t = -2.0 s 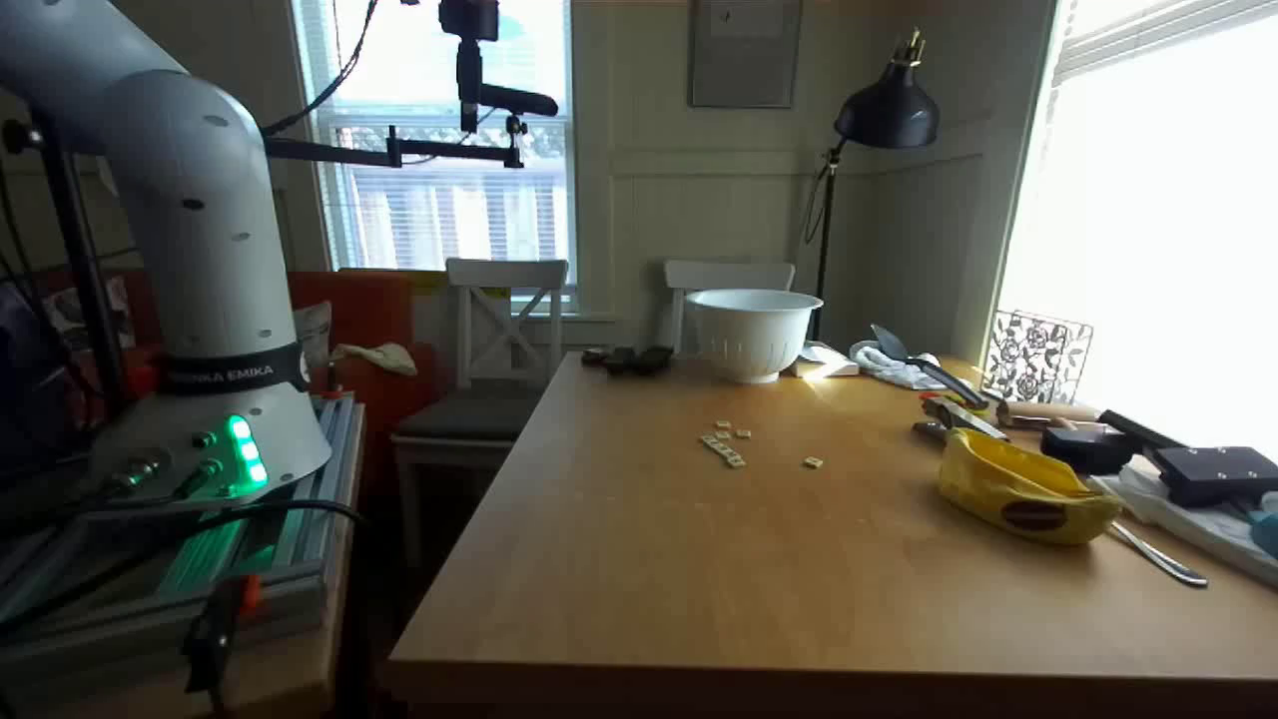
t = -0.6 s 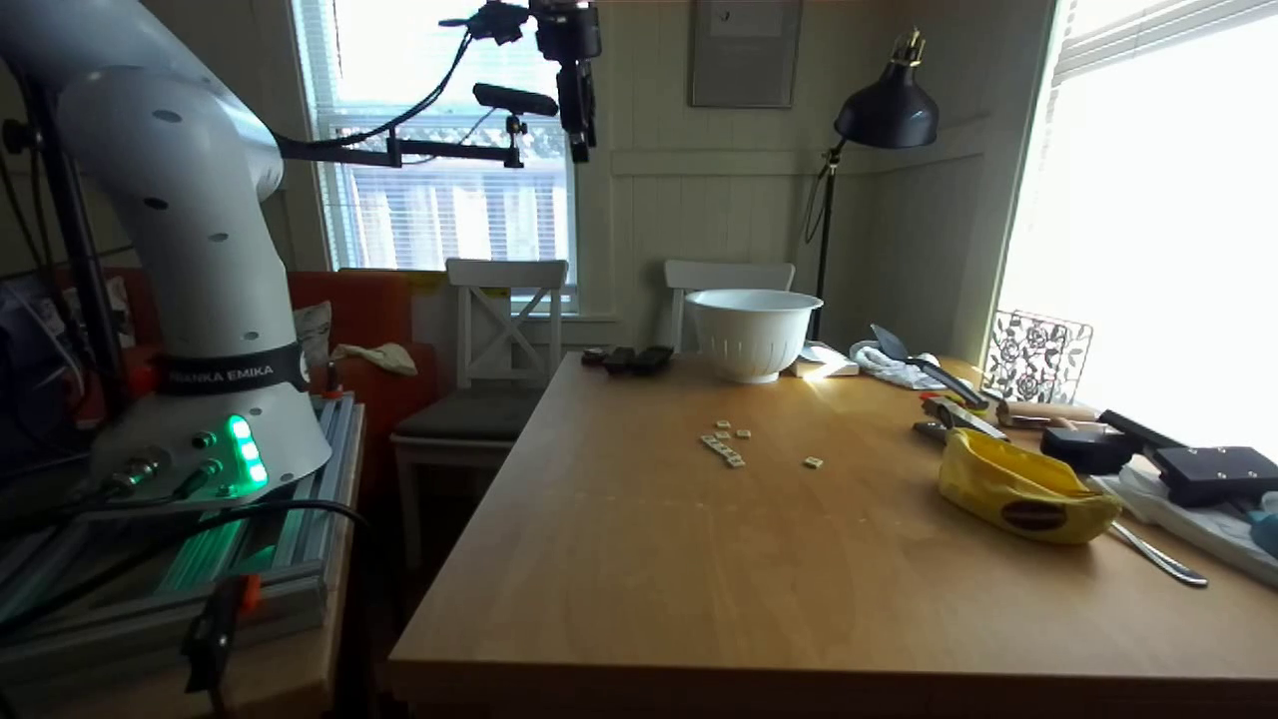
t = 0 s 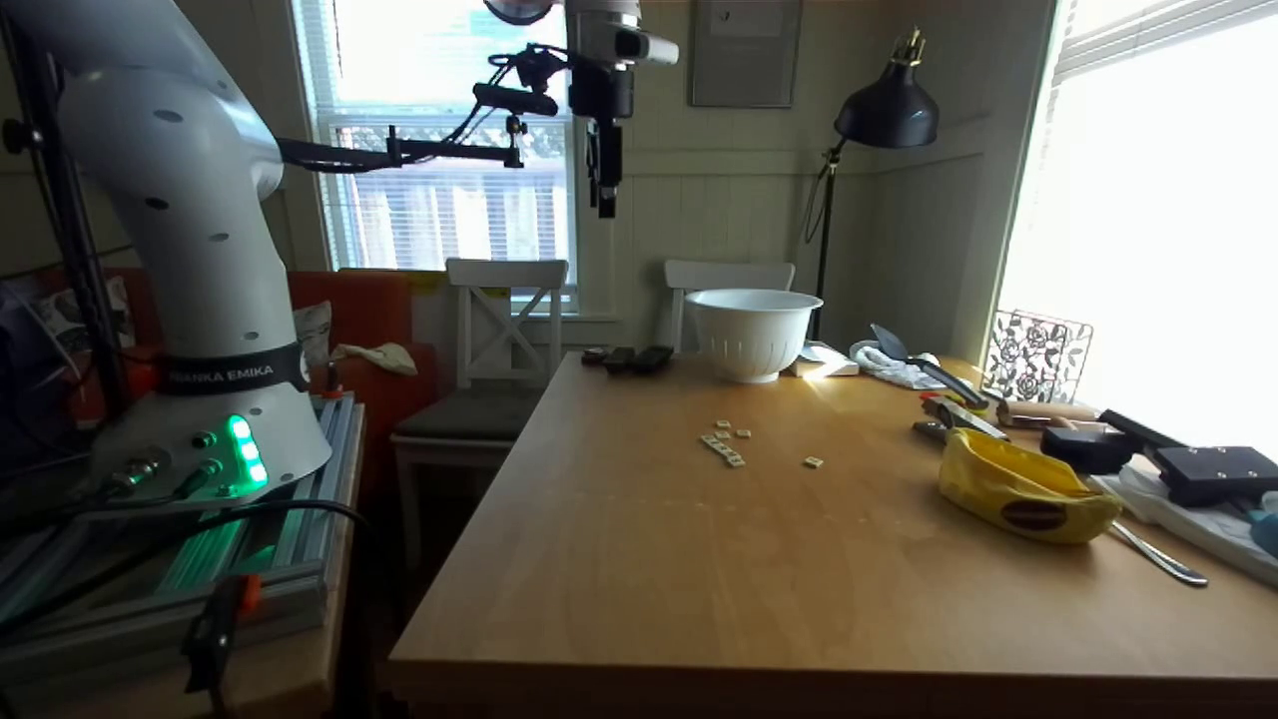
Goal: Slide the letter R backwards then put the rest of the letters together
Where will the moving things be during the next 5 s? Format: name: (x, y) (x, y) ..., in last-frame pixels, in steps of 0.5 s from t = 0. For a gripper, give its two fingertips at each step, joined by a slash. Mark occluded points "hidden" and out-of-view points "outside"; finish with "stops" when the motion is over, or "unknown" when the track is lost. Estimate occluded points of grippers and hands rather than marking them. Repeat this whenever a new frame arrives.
gripper: (609, 217)/(601, 207) (617, 200)/(602, 192) (661, 207)/(641, 198) (688, 278)/(668, 264) (700, 292)/(676, 279) (700, 294)/(677, 281) (727, 345)/(705, 328) (740, 411)/(725, 398) (720, 431)/(719, 430) (725, 434)/(725, 433) (727, 442)/(726, 442)

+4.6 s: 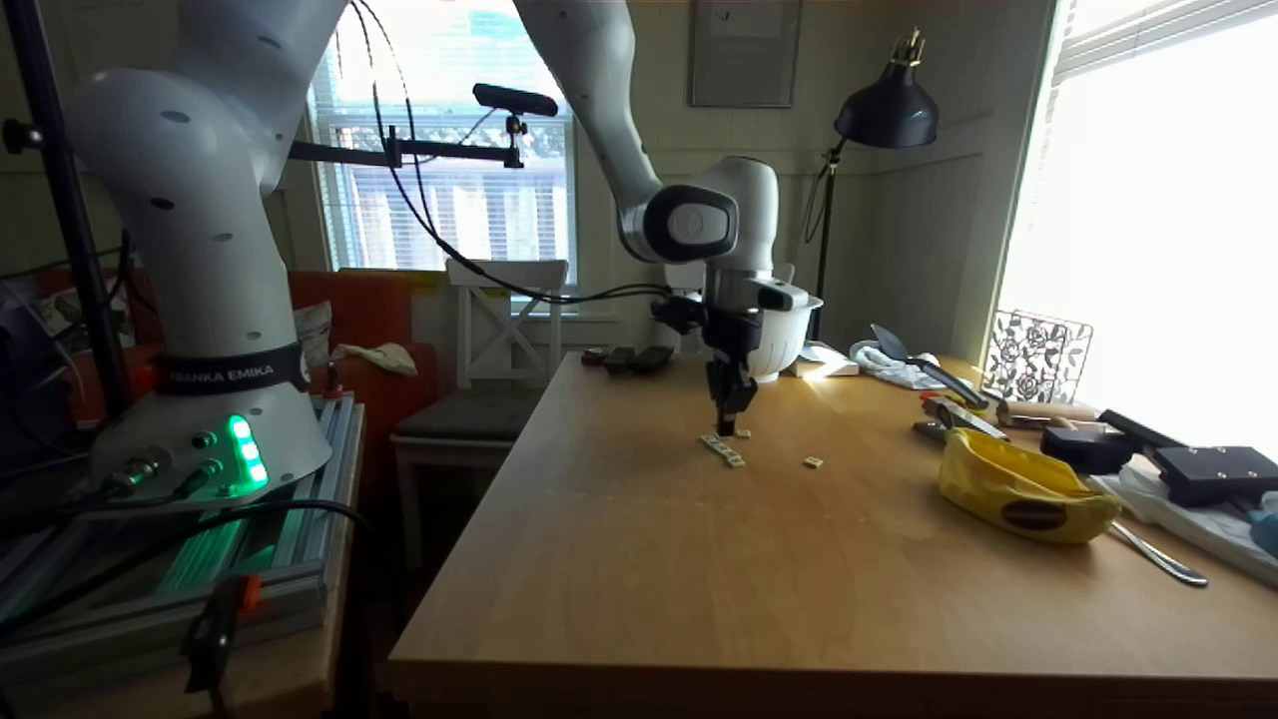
cream letter R tile: (723, 449) (723, 449) (723, 449) (723, 449) (723, 449) (719, 451) (713, 453) (697, 453) (674, 448) (657, 441) (652, 435)
gripper: (726, 435)/(726, 434) (727, 443)/(727, 443) (728, 444)/(728, 444) (726, 448)/(726, 448) (724, 450)/(724, 450) (720, 451)/(720, 451) (715, 452)/(715, 452) (700, 451)/(699, 451) (676, 447)/(676, 446) (659, 438)/(659, 438) (649, 426)/(649, 426)

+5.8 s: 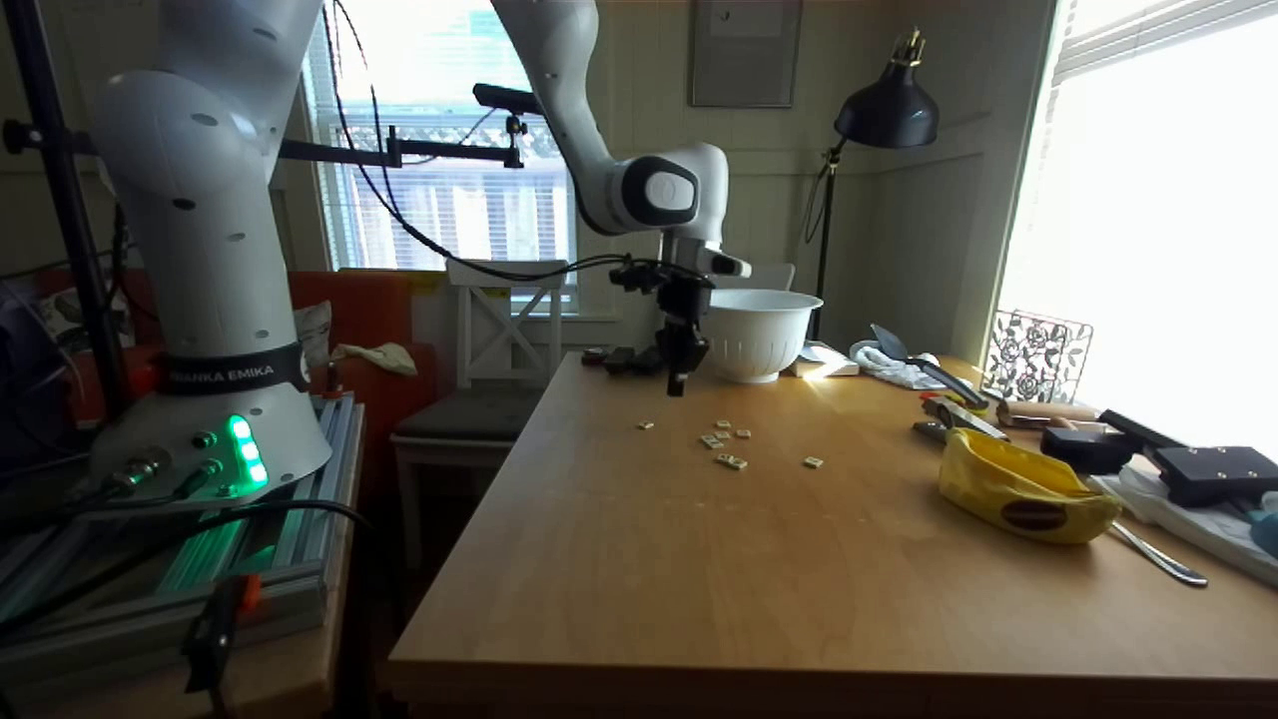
gripper: (677, 395)/(676, 395) (712, 398)/(712, 398) (722, 431)/(722, 431) (719, 446)/(719, 446) (718, 447)/(718, 447) (717, 448)/(717, 448) (720, 457)/(720, 457) (726, 456)/(725, 456) (717, 456)/(717, 456) stops

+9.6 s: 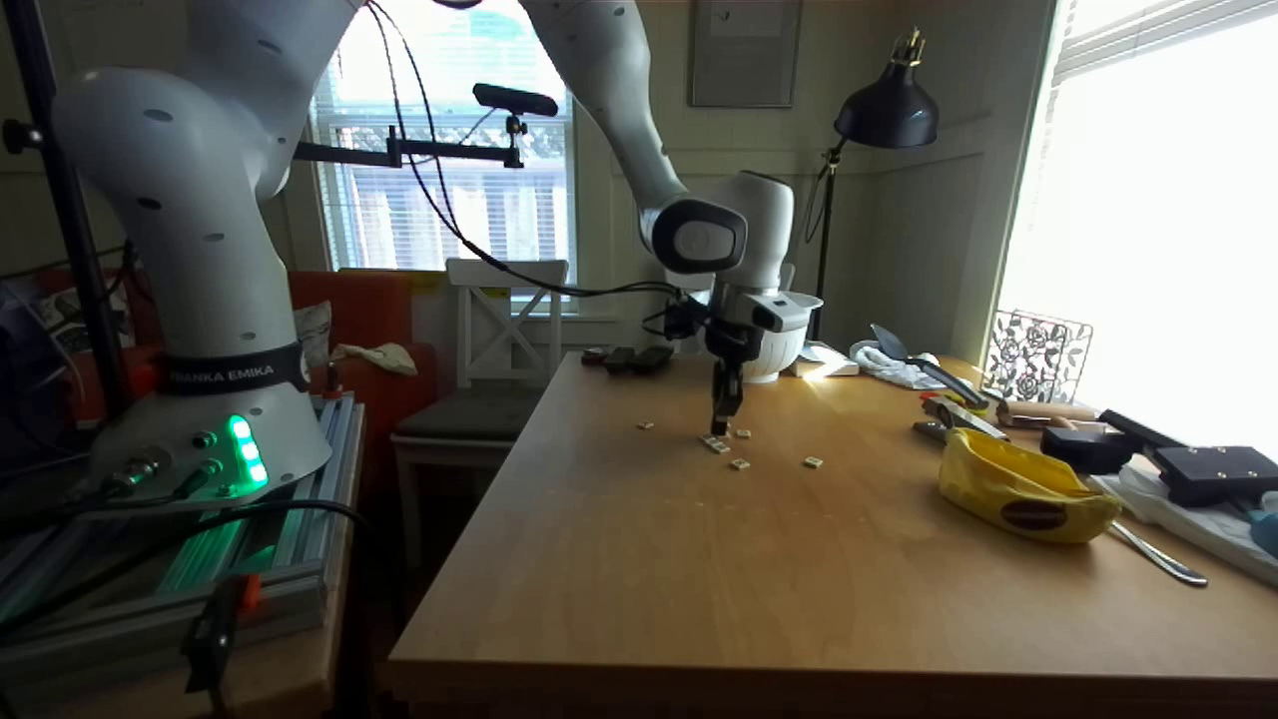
gripper: (719, 433)/(719, 433) (717, 429)/(717, 429) (723, 417)/(723, 417) (742, 416)/(742, 416) (755, 438)/(755, 438) (743, 450)/(743, 449) (737, 459)/(737, 459) stops

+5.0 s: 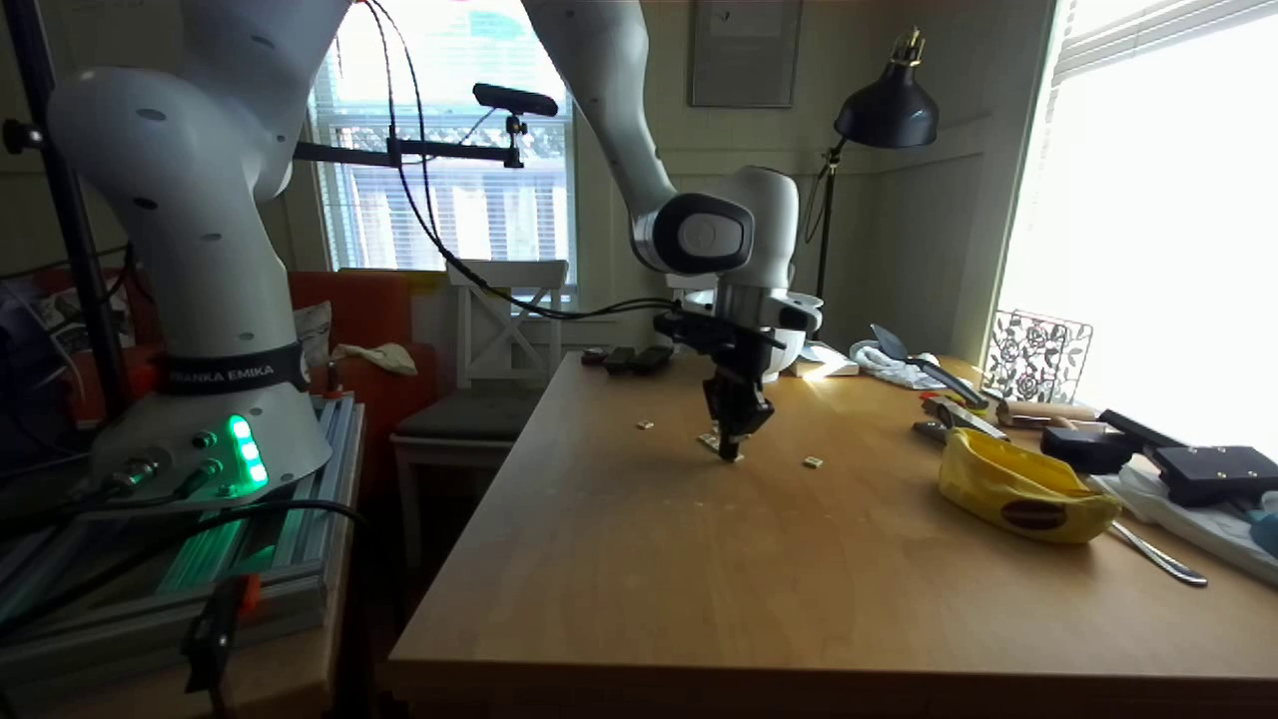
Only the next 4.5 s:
gripper: (729, 458)/(728, 457) (727, 456)/(727, 456) (724, 454)/(724, 454) (722, 454)/(722, 453) (726, 450)/(725, 449) (739, 442)/(727, 434) (747, 433)/(716, 414) (737, 418)/(701, 398) (730, 410)/(694, 390) (729, 404)/(693, 386)

